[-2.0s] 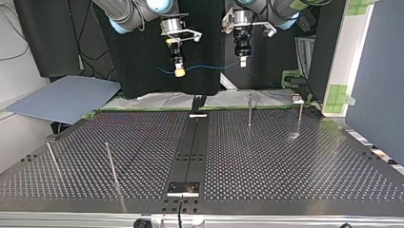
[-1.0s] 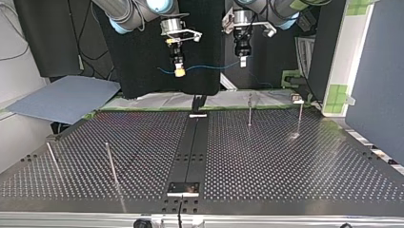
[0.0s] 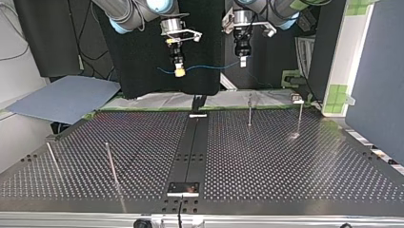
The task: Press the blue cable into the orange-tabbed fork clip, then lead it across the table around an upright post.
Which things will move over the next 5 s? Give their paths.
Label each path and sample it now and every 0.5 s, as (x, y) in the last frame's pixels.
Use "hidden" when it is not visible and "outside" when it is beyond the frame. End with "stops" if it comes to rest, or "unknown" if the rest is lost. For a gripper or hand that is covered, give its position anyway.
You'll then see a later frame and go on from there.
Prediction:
blue cable: (218, 68) (218, 68) (218, 68) (218, 68) (218, 68) (218, 68) (218, 67) (217, 67) (218, 67) (220, 71) (224, 76)
robot's left gripper: (243, 66) (243, 66) (243, 66) (243, 66) (243, 66) (243, 66) (244, 66) (241, 65) (242, 63) (241, 66) (250, 70)
robot's right gripper: (180, 72) (180, 72) (180, 72) (180, 72) (180, 72) (179, 71) (179, 68) (179, 68) (179, 68) (184, 75) (186, 81)

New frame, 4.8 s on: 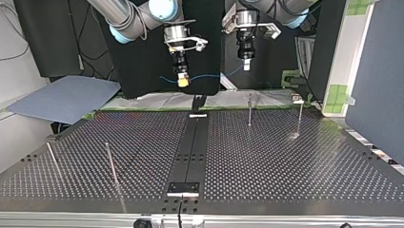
blue cable: (222, 76) (227, 76) (230, 77) (232, 78) (234, 80) (232, 85) (230, 89) (228, 91) (227, 93) stops
robot's left gripper: (247, 69) (254, 74) (262, 77) (264, 82) (259, 76) (259, 85) (262, 92) (262, 95) (262, 101) (264, 105) (264, 108)
robot's right gripper: (184, 82) (190, 81) (199, 82) (203, 77) (202, 81) (199, 87) (194, 90) (193, 92) (192, 95) (188, 97) (187, 97)

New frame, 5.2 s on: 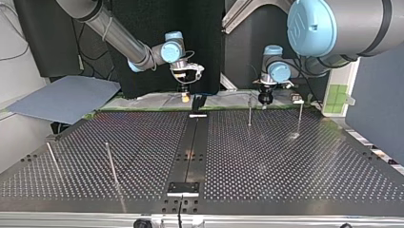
blue cable: (226, 96) (225, 96) (222, 99) (220, 101) (215, 106) (215, 106) (213, 109) stops
robot's left gripper: (265, 108) (265, 112) (267, 113) (267, 114) (270, 116) (266, 114) (269, 109) (267, 96) (267, 89) (269, 87) (266, 95)
robot's right gripper: (187, 98) (184, 102) (180, 106) (174, 112) (167, 112) (167, 112) stops

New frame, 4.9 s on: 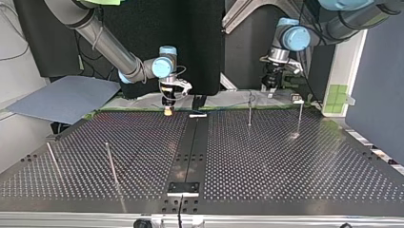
robot's left gripper: (267, 94) (265, 92) (261, 91) (257, 92) (255, 92) (256, 92) (253, 91) (246, 89) (241, 94) (239, 99) (241, 105)

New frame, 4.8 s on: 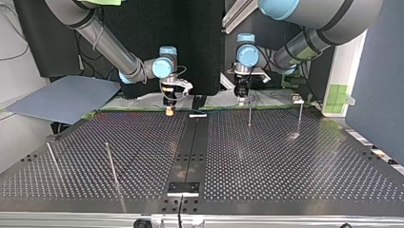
blue cable: (213, 110) (213, 110) (213, 110) (213, 111) (213, 111) (213, 111) (213, 111) (213, 113) (209, 118) (205, 127) (203, 137)
robot's left gripper: (241, 103) (239, 108) (235, 107) (235, 112) (233, 112) (233, 114) (236, 113) (239, 112) (234, 115) (230, 122) (230, 135)
robot's right gripper: (171, 111) (171, 111) (172, 110) (172, 110) (172, 110) (172, 110) (172, 110) (173, 111) (168, 118) (165, 127) (161, 139)

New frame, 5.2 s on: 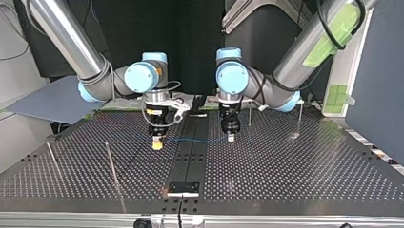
blue cable: (203, 142) (201, 150) (194, 157) (183, 165) (169, 171) (153, 174) (139, 178) (128, 181) (115, 181) (104, 180) (104, 176)
robot's left gripper: (231, 141) (232, 151) (229, 159) (218, 170) (205, 175) (194, 179) (180, 177) (167, 184) (161, 184) (149, 179) (141, 174)
robot's right gripper: (159, 143) (155, 151) (147, 162) (132, 168) (117, 171) (98, 172) (82, 174) (70, 174) (53, 176) (36, 177) (41, 175)

